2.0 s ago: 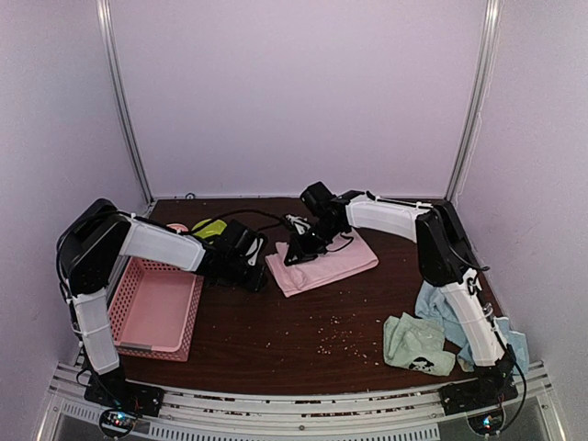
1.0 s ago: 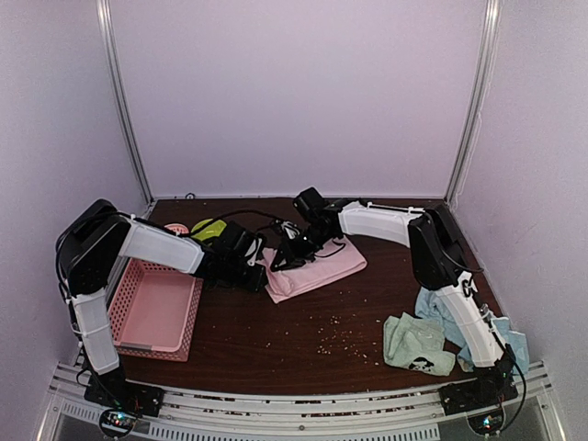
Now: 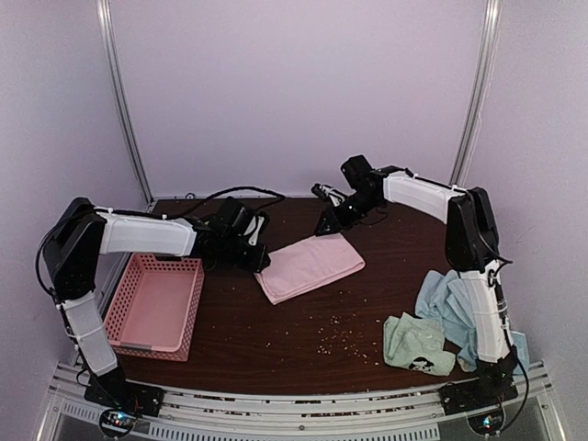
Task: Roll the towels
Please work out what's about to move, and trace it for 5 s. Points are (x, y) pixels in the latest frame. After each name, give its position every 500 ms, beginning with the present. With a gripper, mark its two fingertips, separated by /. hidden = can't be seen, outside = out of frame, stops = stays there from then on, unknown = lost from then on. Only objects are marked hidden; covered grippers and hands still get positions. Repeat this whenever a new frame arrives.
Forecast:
pink towel: (310, 266) (311, 266) (308, 274) (306, 281) (307, 282) (316, 280) stops
robot's left gripper: (263, 262)/(269, 263) (271, 283)/(274, 284) (264, 268)/(268, 269) (259, 253)/(268, 255) (253, 281)/(260, 283) (274, 264)/(280, 266) (256, 246)/(266, 249) (319, 292)/(319, 292) (311, 318)/(311, 318) (290, 313)/(296, 321) (292, 279)/(302, 300)
robot's right gripper: (316, 235)/(321, 234) (330, 240)/(335, 239) (349, 266)/(354, 264) (350, 255)/(355, 253) (357, 259)/(362, 257) (362, 298)/(366, 297) (377, 286)/(380, 285) (372, 198)/(391, 187) (325, 249)/(330, 247) (322, 266)/(328, 264) (357, 214)/(365, 206)

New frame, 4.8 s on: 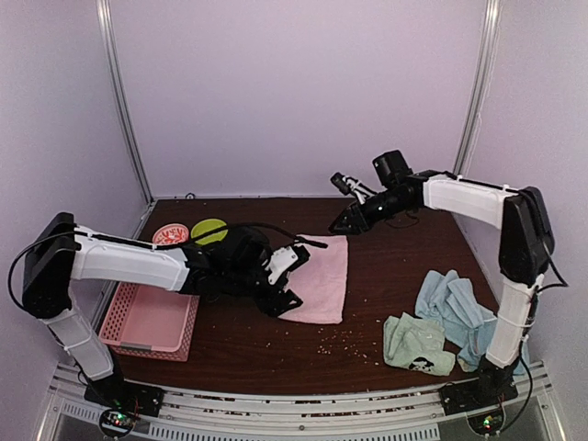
robot's left gripper: (287, 284)/(301, 305) (304, 306)/(307, 325) (298, 306)/(301, 327) (292, 301)/(295, 324) (299, 308)/(301, 328) (306, 315)/(306, 316) (318, 313)/(318, 313) (319, 320)/(320, 320) (317, 318)/(317, 318) (291, 300)/(298, 305) (281, 280)/(287, 295)
robot's right gripper: (331, 230)/(339, 225) (365, 254)/(374, 246) (342, 256)/(349, 251) (329, 259)/(336, 254) (356, 255)/(361, 247) (385, 307)/(383, 294) (373, 331)/(369, 314) (342, 320)/(340, 300) (333, 320)/(332, 313) (333, 323)/(332, 323) (327, 312)/(328, 312)

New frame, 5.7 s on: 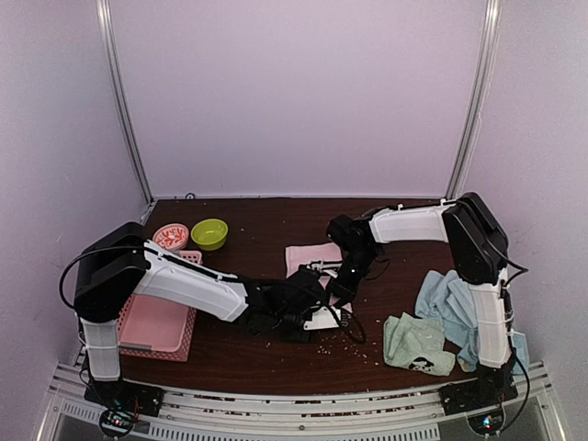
pink towel: (316, 286) (316, 288) (315, 290) (312, 296) (311, 298) (311, 299) (311, 299) (310, 299) (308, 299) (309, 301) (314, 302)
robot's left gripper: (313, 310)/(312, 327) (315, 309)/(315, 317) (321, 320)/(321, 322) (319, 328)/(320, 330) (315, 331)/(315, 332) (314, 330)/(315, 330) (314, 330)/(314, 331) (314, 330)/(314, 331) (307, 328)/(307, 328) (293, 319)/(298, 319) (256, 279)/(269, 284)
robot's right gripper: (327, 313)/(327, 313) (326, 313)/(326, 313) (338, 296)/(341, 292) (332, 287)/(336, 283) (377, 222)/(377, 216) (355, 336)/(350, 321) (331, 331)/(327, 313) (332, 329)/(331, 326) (328, 328)/(328, 326) (335, 331)/(334, 330) (336, 331)/(336, 330)

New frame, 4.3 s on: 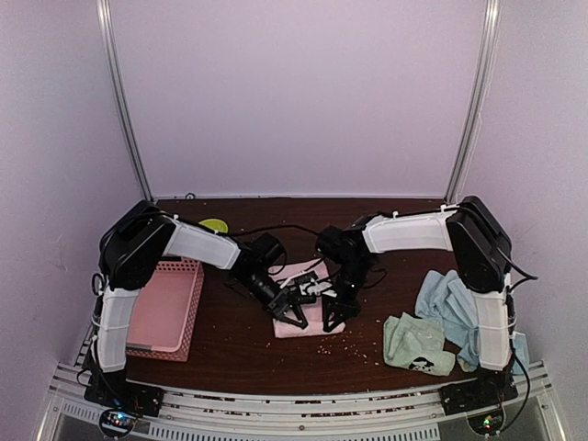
pink towel: (306, 300) (313, 302) (314, 302) (316, 302) (318, 303) (319, 301) (319, 299) (319, 299) (316, 298) (312, 308) (310, 314)
robot's left gripper: (302, 326)/(305, 327) (275, 308)/(283, 310) (279, 269)/(292, 288) (312, 314)/(316, 335) (316, 331)/(316, 335) (321, 325)/(322, 327) (323, 327)/(324, 327) (322, 328)/(323, 328) (319, 327)/(322, 328) (266, 251)/(281, 269) (309, 295)/(315, 326)
robot's right gripper: (329, 330)/(329, 328) (338, 332)/(337, 331) (336, 330)/(336, 330) (335, 331)/(335, 330) (335, 319)/(335, 316) (380, 219)/(377, 207) (357, 333)/(352, 315) (337, 326)/(333, 307) (331, 329)/(330, 324) (326, 346)/(325, 343) (325, 341)/(325, 340)

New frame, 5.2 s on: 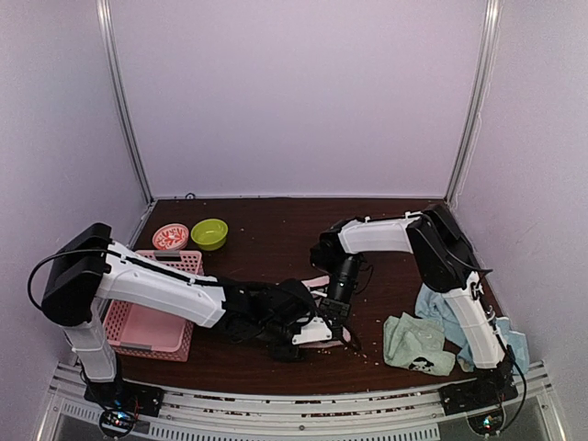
pink towel: (310, 314) (310, 314) (310, 314) (313, 312) (316, 310) (316, 311) (313, 314) (305, 323) stops
robot's left gripper: (305, 327)/(305, 352) (307, 327)/(307, 346) (307, 336)/(307, 340) (311, 325)/(312, 329) (317, 328)/(317, 329) (317, 329)/(317, 330) (315, 328)/(317, 330) (283, 261)/(292, 271) (291, 265)/(301, 293) (297, 325)/(299, 350) (304, 333)/(305, 345)
robot's right gripper: (325, 341)/(325, 340) (325, 341)/(325, 340) (326, 341)/(326, 340) (350, 256)/(348, 247) (366, 296)/(360, 281) (337, 333)/(332, 313) (329, 328)/(327, 323) (322, 341)/(320, 337) (315, 337)/(314, 336) stops

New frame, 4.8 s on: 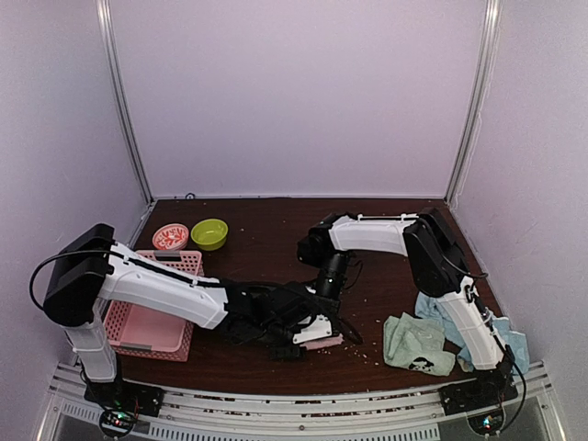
pink towel: (304, 326) (309, 323) (319, 317) (318, 316) (317, 316) (315, 319) (310, 334) (308, 333) (308, 333) hidden (314, 322)
robot's left gripper: (302, 329)/(304, 350) (308, 335)/(309, 343) (317, 325)/(318, 329) (317, 325)/(318, 326) (317, 325)/(318, 326) (307, 314)/(313, 321) (268, 244)/(280, 261) (313, 280)/(319, 310) (302, 323)/(302, 351) (305, 334)/(304, 349) (308, 325)/(310, 336)
robot's right gripper: (315, 338)/(315, 336) (321, 332)/(321, 325) (374, 183)/(380, 167) (365, 323)/(357, 297) (334, 332)/(331, 305) (327, 329)/(325, 322) (324, 344)/(323, 339) (319, 340)/(319, 337) (319, 341)/(319, 338) (321, 339)/(320, 332) (362, 210)/(359, 194)

